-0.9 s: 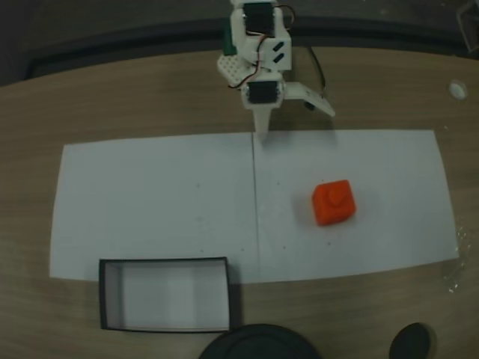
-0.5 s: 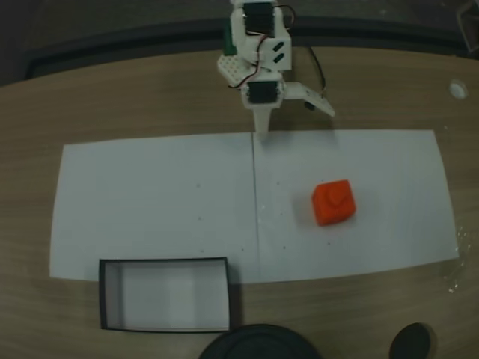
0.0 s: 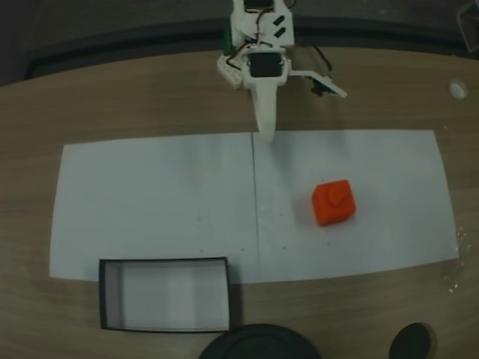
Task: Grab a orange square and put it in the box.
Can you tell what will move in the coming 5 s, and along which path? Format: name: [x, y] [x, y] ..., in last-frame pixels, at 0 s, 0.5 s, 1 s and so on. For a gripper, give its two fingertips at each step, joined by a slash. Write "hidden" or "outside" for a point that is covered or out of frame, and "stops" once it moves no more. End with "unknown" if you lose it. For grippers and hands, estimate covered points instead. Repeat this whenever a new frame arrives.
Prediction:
orange block: [334, 203] [334, 203] [334, 203] [334, 203] [330, 203] [264, 212] [188, 239] [180, 269] [180, 285] [166, 293] [153, 301]
gripper: [270, 141]/[268, 142] [272, 90]/[264, 109] [338, 161]/[308, 136] [347, 191]/[317, 161] [343, 213]/[322, 191] [310, 233]/[301, 220] [169, 229]/[174, 223] [176, 298]/[181, 283] [184, 306]/[189, 287] [187, 288]/[190, 279] [270, 17]/[270, 17]

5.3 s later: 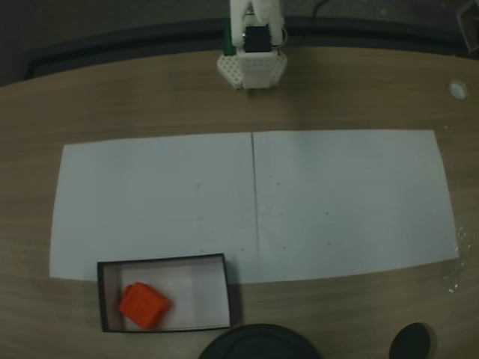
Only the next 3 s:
gripper: outside [262, 8]/[262, 9] outside outside [261, 78]/[261, 78] [268, 141]/[268, 141] [268, 152]/[268, 152]

